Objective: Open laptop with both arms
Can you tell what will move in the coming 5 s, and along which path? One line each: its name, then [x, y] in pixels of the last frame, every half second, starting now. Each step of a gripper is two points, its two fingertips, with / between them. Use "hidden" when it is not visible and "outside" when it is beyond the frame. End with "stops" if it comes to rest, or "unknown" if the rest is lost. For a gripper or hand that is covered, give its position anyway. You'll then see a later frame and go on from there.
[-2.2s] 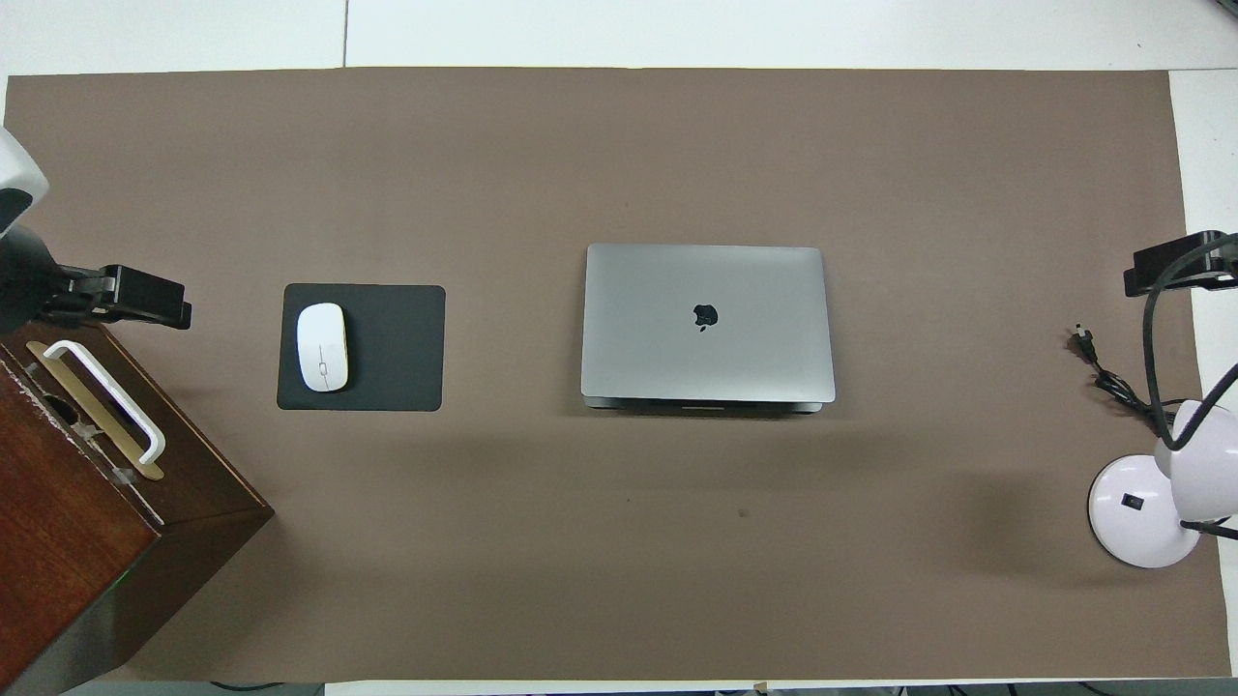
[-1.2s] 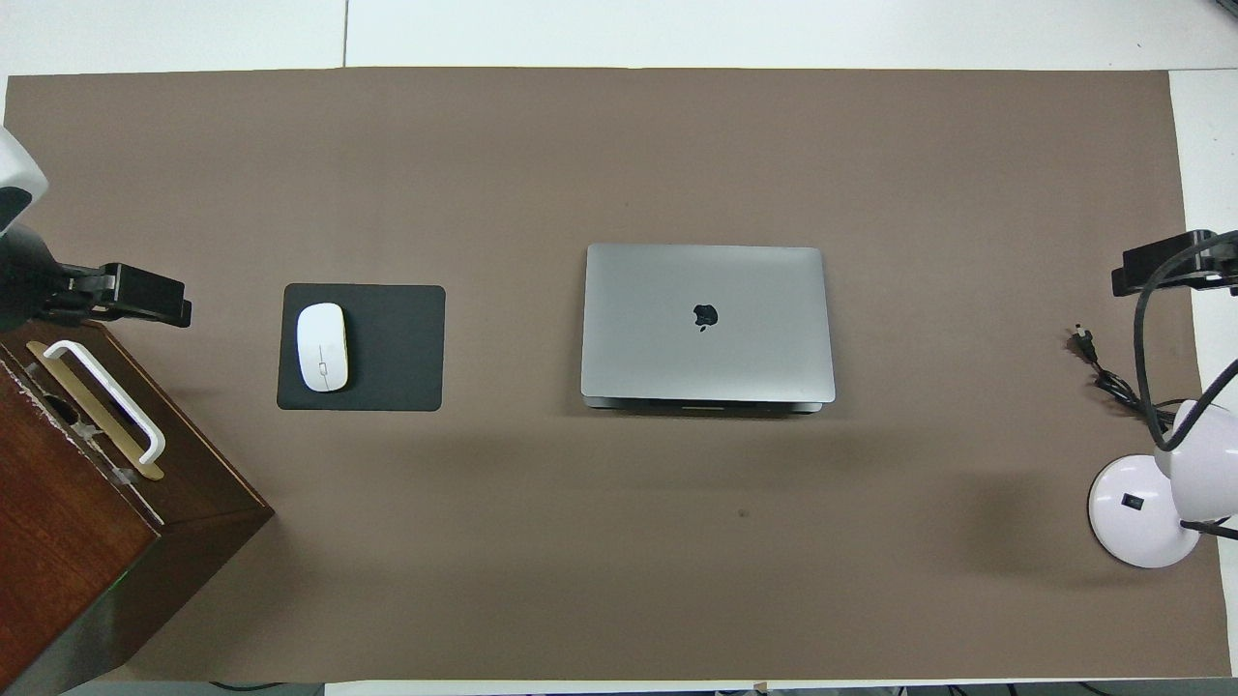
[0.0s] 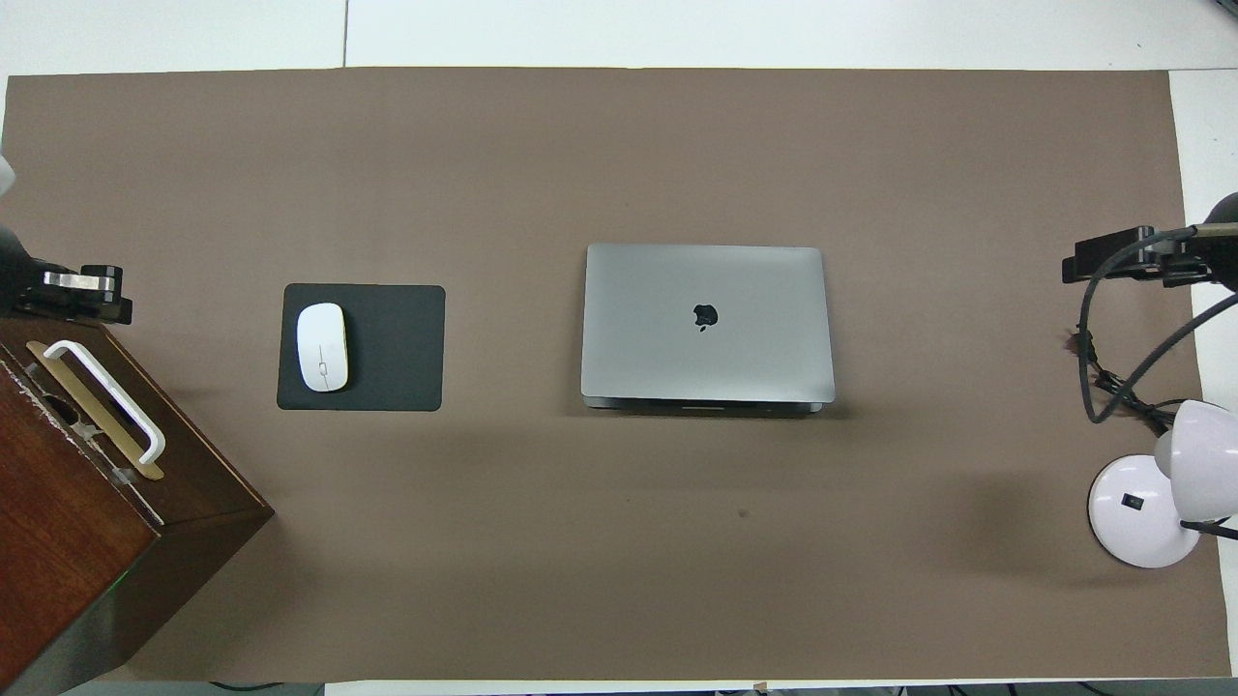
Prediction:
robot's left gripper: [120, 309]/[117, 310] [155, 301]/[154, 301] [251, 326]/[250, 326] [333, 365]/[332, 365] [404, 382]/[403, 382] [492, 395]/[491, 395] [542, 410]/[541, 410] [567, 393]/[567, 393] [578, 384]/[577, 384] [589, 382]/[589, 381] [592, 379]/[591, 379]
robot's right gripper: [1168, 273]/[1072, 270] [1051, 294]/[985, 271] [921, 321]/[876, 276] [836, 369]/[803, 317] [770, 411]/[744, 356] [725, 454]/[706, 398] [726, 458]/[706, 403] [744, 447]/[723, 392] [759, 435]/[739, 381] [773, 418]/[753, 363] [774, 398]/[756, 342]

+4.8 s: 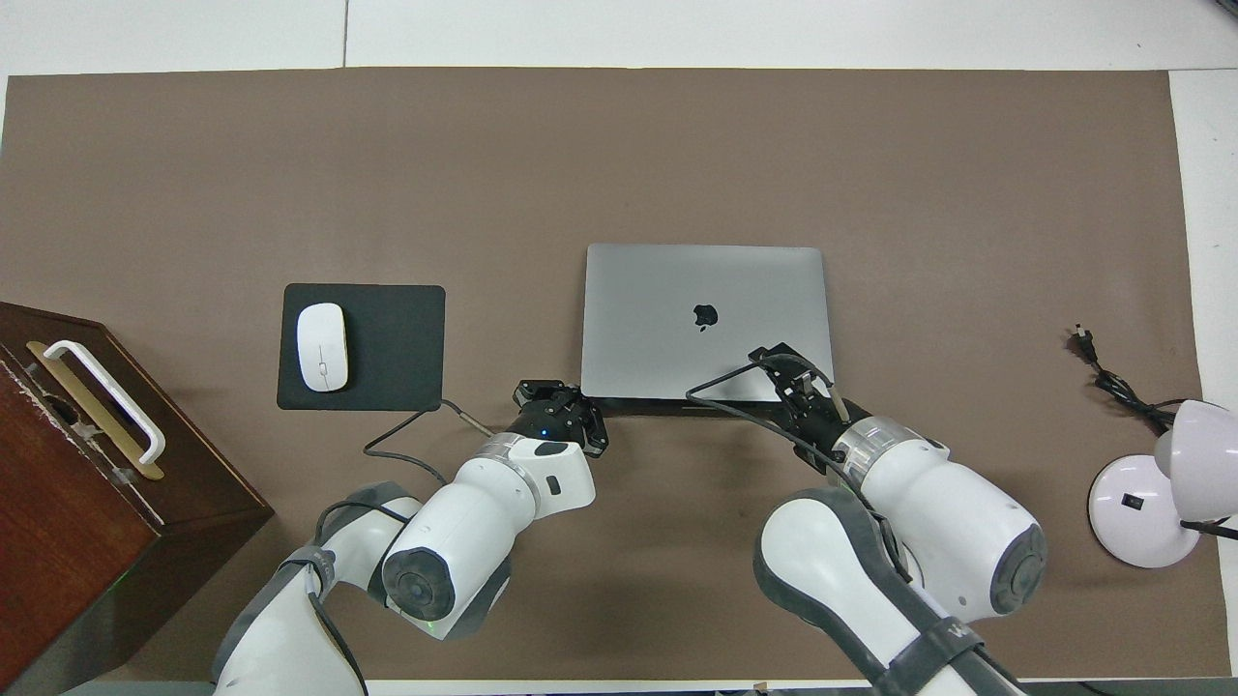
robot's right gripper: [774, 409]/[755, 354] [774, 390]/[755, 335] [773, 388]/[754, 332] [767, 380]/[748, 324] [747, 348]/[729, 290] [730, 304]/[713, 242] [716, 243]/[703, 176] [730, 180]/[719, 105] [724, 159]/[708, 85] [786, 103]/[751, 35] [917, 90]/[862, 56]

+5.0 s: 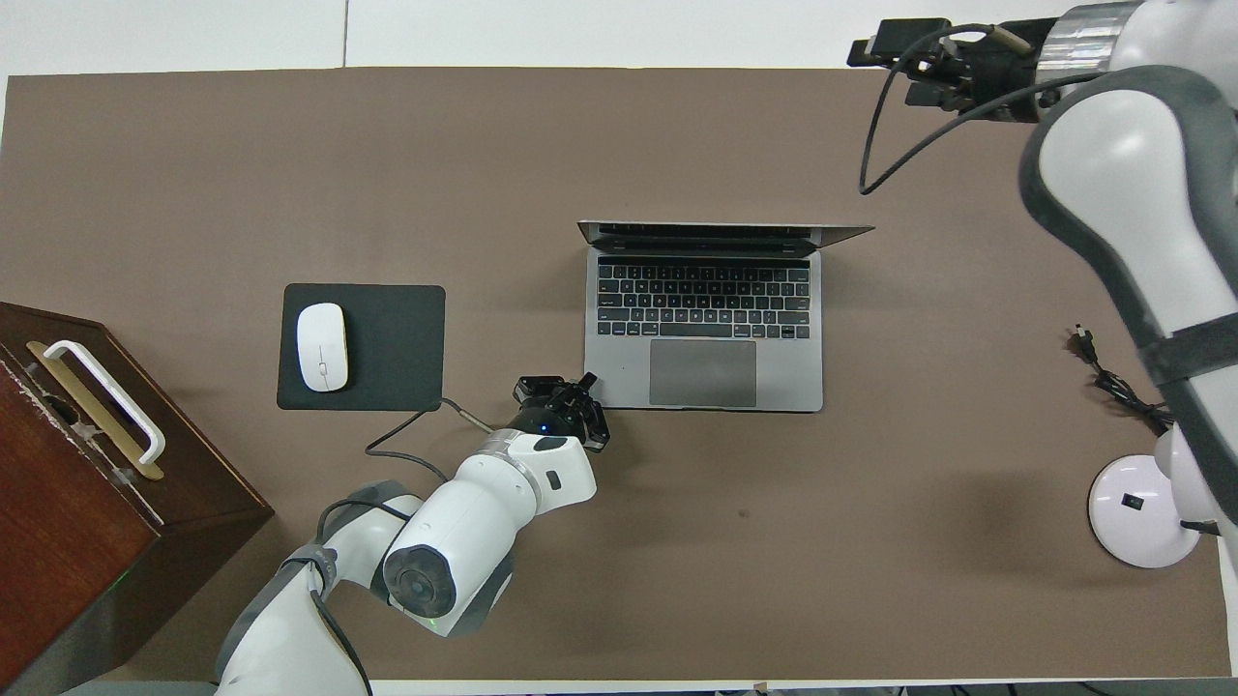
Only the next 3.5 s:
robot's left gripper: [591, 375]/[591, 374] [559, 361]/[559, 361] [472, 342]/[460, 337] [385, 333]/[302, 311] [231, 325]/[140, 324] [128, 324]/[29, 332] [107, 301]/outside unknown
robot's right gripper: [917, 90]/[862, 56] [1045, 130]/[970, 120] [1173, 212]/[1071, 216] [1167, 291]/[1065, 295] [1203, 289]/[1097, 292] [1215, 295]/[1106, 299] [1217, 296]/[1107, 300] unknown

